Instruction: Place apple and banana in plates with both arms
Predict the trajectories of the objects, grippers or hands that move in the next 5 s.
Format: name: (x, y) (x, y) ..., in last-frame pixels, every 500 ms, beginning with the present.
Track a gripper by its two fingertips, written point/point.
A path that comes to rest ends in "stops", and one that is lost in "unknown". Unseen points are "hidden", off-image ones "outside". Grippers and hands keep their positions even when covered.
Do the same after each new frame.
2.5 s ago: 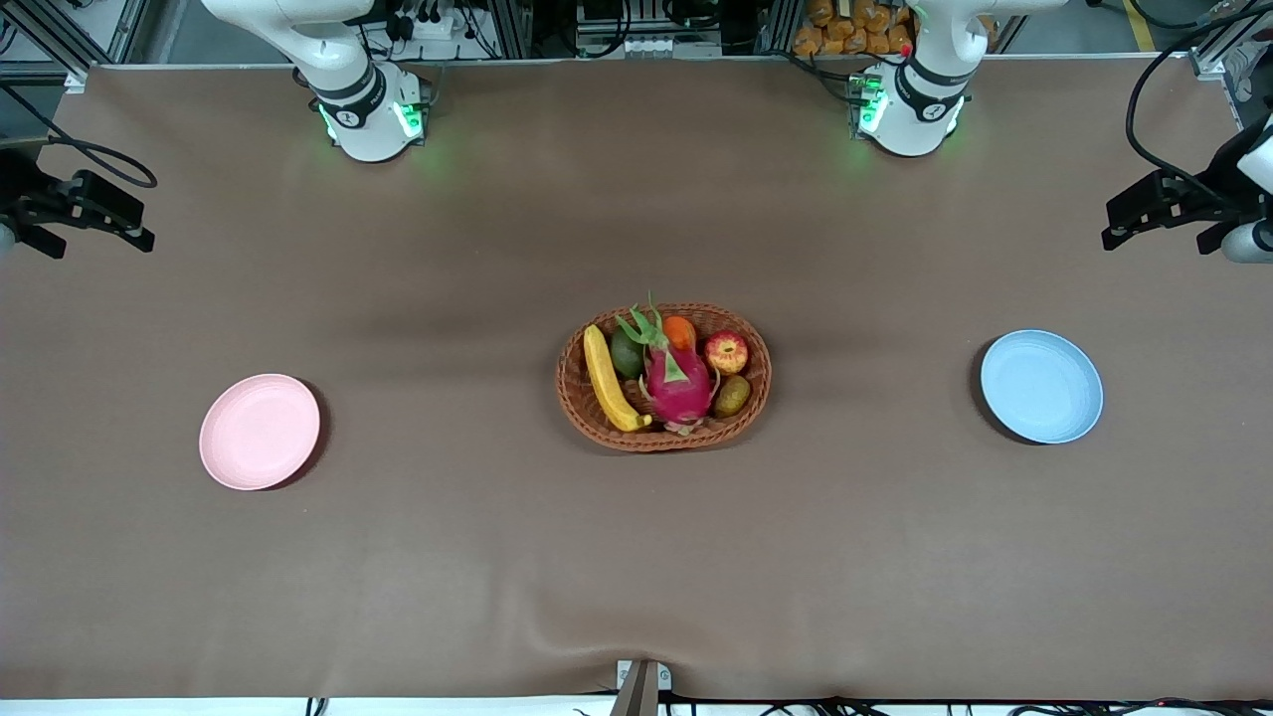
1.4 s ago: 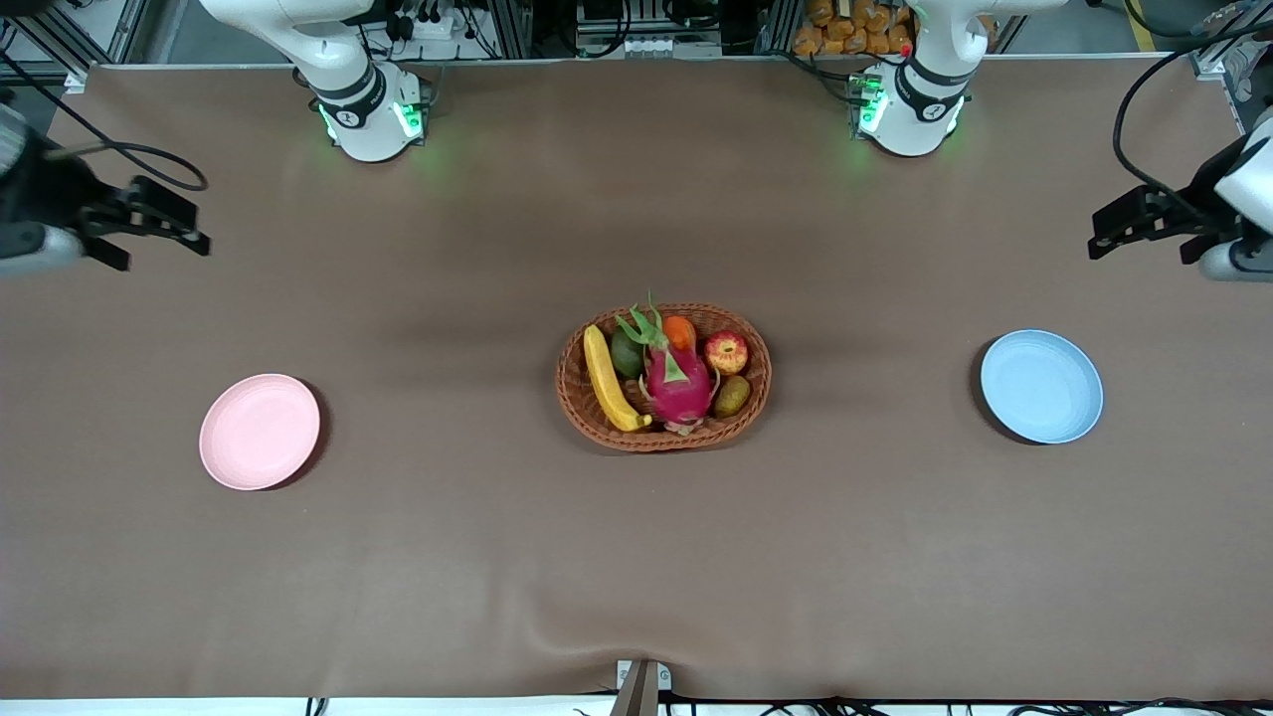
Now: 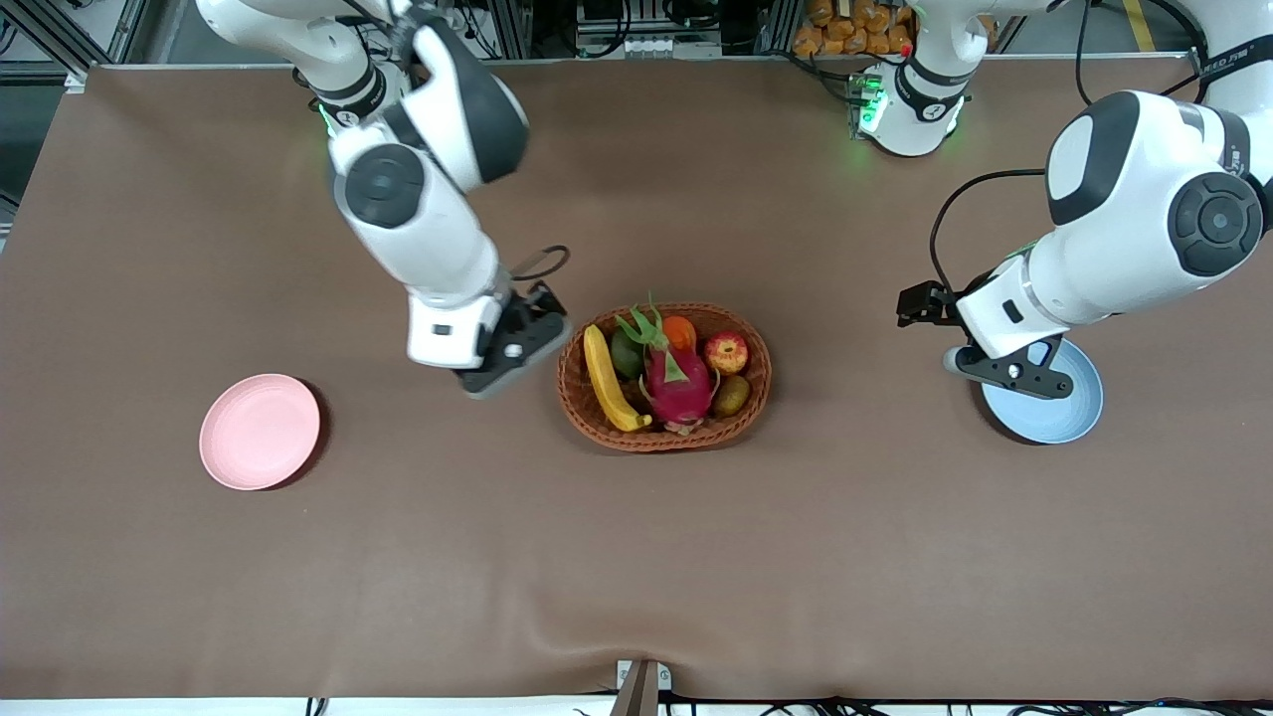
yellow banana: (609, 380) (609, 380) (609, 380) hidden hidden hidden hidden hidden hidden (388, 330) (319, 355)
robot's left gripper: (904, 321)/(968, 339) (904, 321)/(967, 340) (899, 325)/(962, 345) (898, 327)/(960, 347) (897, 329)/(959, 350) (895, 330)/(957, 351) (894, 332)/(955, 353) (894, 332)/(955, 353) (893, 332)/(955, 353) (884, 332)/(945, 355) (802, 327)/(855, 359)
robot's right gripper: (499, 376)/(552, 338) (593, 402)/(627, 372) (624, 424)/(651, 399) (628, 432)/(653, 408) (628, 432)/(653, 409) (627, 435)/(652, 412) (632, 439)/(652, 420) (645, 435)/(652, 429) (624, 432)/(632, 425) (434, 429)/(445, 424) (289, 438)/(300, 435)

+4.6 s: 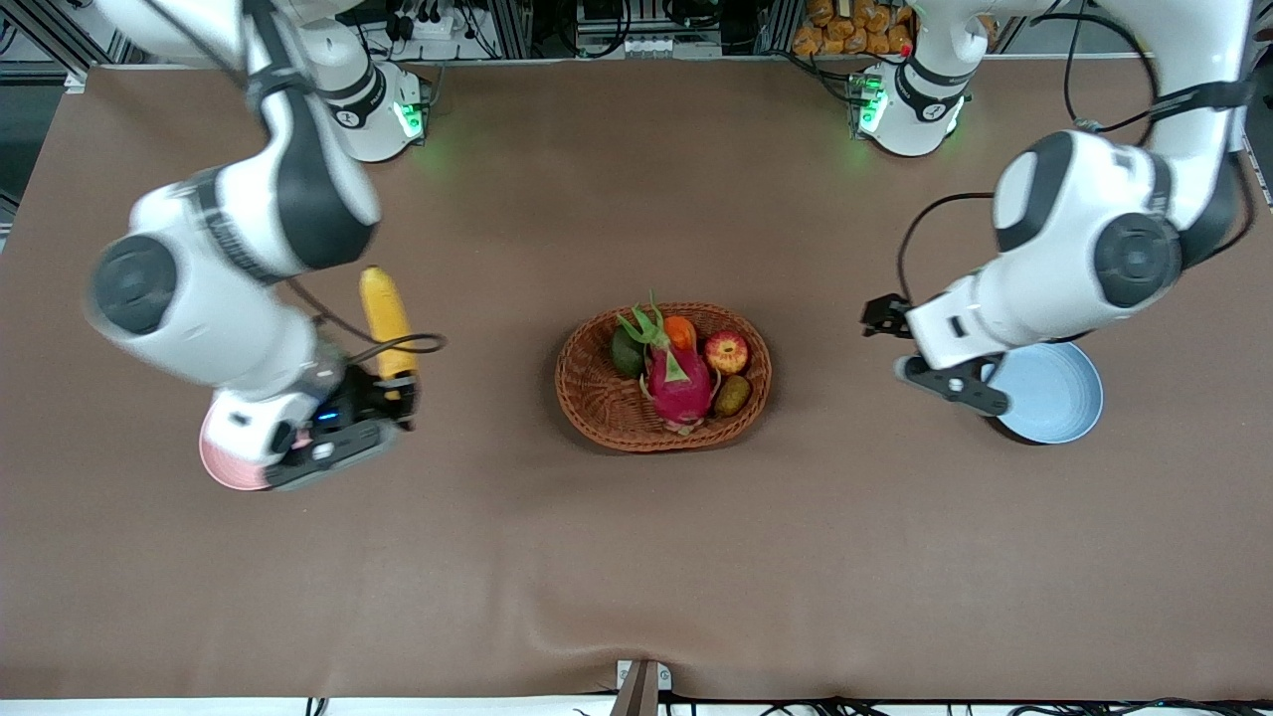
yellow banana: (388, 330) (300, 362) (244, 385) (238, 392) (236, 399) (252, 404) (266, 404) stops
red apple: (726, 352) (726, 352) (726, 352) (726, 352) (726, 352) (726, 352) (726, 352) (737, 351) (763, 347) (873, 347) (1003, 348)
robot's left gripper: (867, 332)/(927, 356) (794, 329)/(845, 363) (752, 328)/(797, 367) (725, 332)/(766, 370) (704, 323)/(743, 360) (707, 330)/(746, 367) (707, 334)/(743, 369) (712, 343)/(741, 370) (741, 330)/(775, 357) (863, 335)/(907, 352) (982, 346)/(1026, 349)
robot's right gripper: (395, 430)/(406, 425) (269, 440)/(279, 438) (227, 470)/(237, 468) (213, 472)/(222, 470) (230, 469)/(239, 466) (244, 472)/(253, 470) (230, 486)/(267, 475) (180, 477)/(238, 456) (84, 457)/(155, 434) (18, 391)/(96, 381) (18, 315)/(97, 317)

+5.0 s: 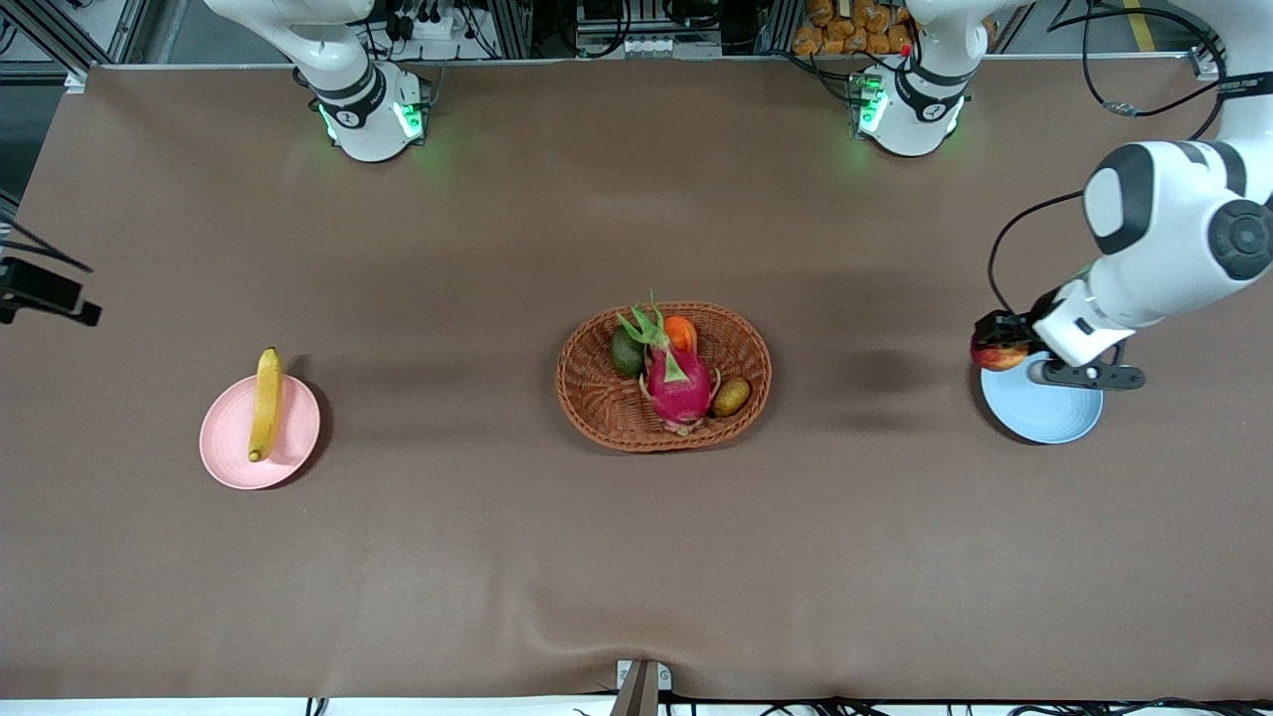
red apple: (1000, 348) (1038, 342) (1052, 361) stops
robot's left gripper: (979, 346)/(1023, 350) (1025, 346)/(1066, 345) (1039, 364)/(1078, 366) (1040, 373)/(1078, 376) (1035, 375)/(1083, 380) (1054, 389)/(1106, 395) (1079, 404)/(1136, 414) (1068, 406)/(1127, 419) (1073, 384)/(1144, 393) (1102, 362)/(1180, 369) (1128, 294)/(1212, 293)
robot's right gripper: (14, 316)/(93, 318) (65, 287)/(139, 289) (62, 275)/(141, 277) (61, 264)/(141, 265) (66, 267)/(145, 267) (54, 267)/(136, 265) (56, 255)/(139, 252) (52, 252)/(135, 250) (39, 250)/(123, 249) (14, 234)/(100, 234) (22, 229)/(108, 229)

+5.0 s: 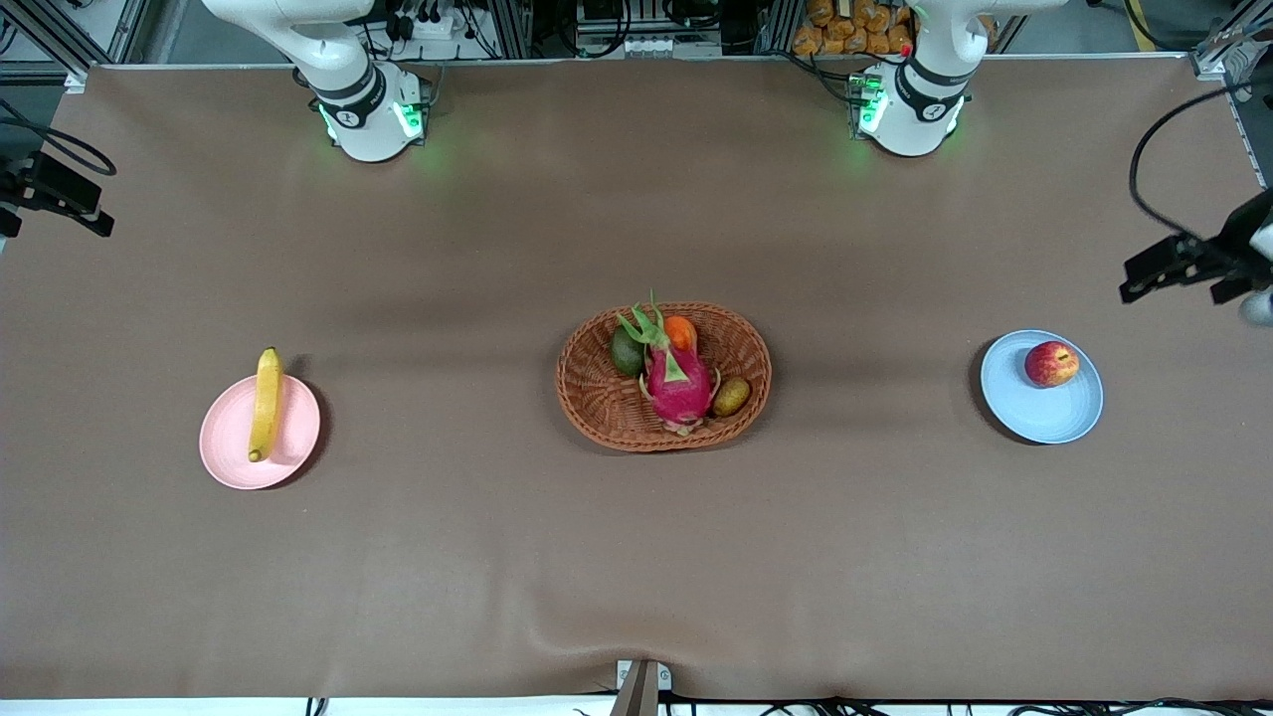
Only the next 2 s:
robot's left gripper: (1126, 297)/(1209, 297) (1159, 232)/(1249, 230) stops

